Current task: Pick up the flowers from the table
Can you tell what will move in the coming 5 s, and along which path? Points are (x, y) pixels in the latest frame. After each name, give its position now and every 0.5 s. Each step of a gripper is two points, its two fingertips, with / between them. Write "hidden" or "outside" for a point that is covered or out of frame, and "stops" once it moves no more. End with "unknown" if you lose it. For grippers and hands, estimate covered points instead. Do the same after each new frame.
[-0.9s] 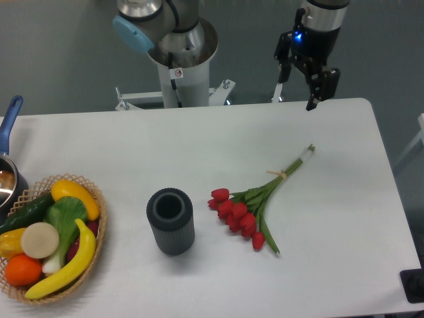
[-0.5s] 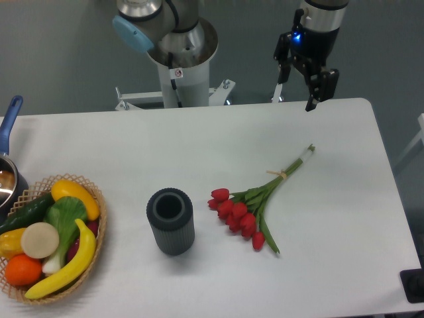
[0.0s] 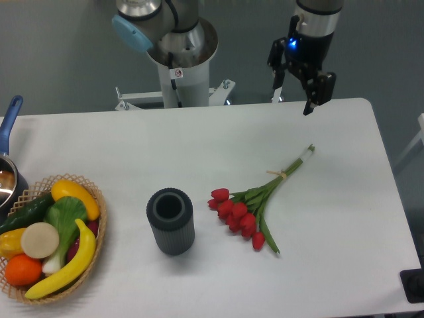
gripper: (306, 112)/(278, 89) (290, 131)/(258, 110) (278, 146)/(248, 124) (274, 164)/(246, 142) (272, 180)/(246, 156) (265, 188)/(240, 164) (264, 197)/(239, 173) (269, 204)/(243, 182) (272, 207)/(247, 184) (273, 206)/(248, 183) (269, 207)/(244, 185)

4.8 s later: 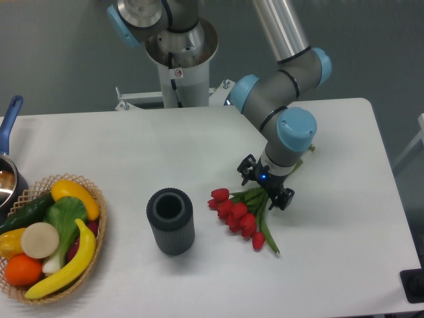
bunch of red tulips: (257, 198) (256, 197) (255, 196) (255, 196) (256, 195) (257, 194) (256, 192) (252, 184) (251, 167) (262, 156) (274, 145)
gripper: (271, 206)/(246, 184) (267, 208)/(242, 185) (263, 206)/(246, 190) (261, 204)/(248, 192) (261, 205)/(249, 193) (262, 204)/(250, 194) (266, 201)/(254, 192) (260, 195)/(246, 185) (267, 174)/(249, 165) (285, 161)/(264, 152) (285, 160)/(265, 152)

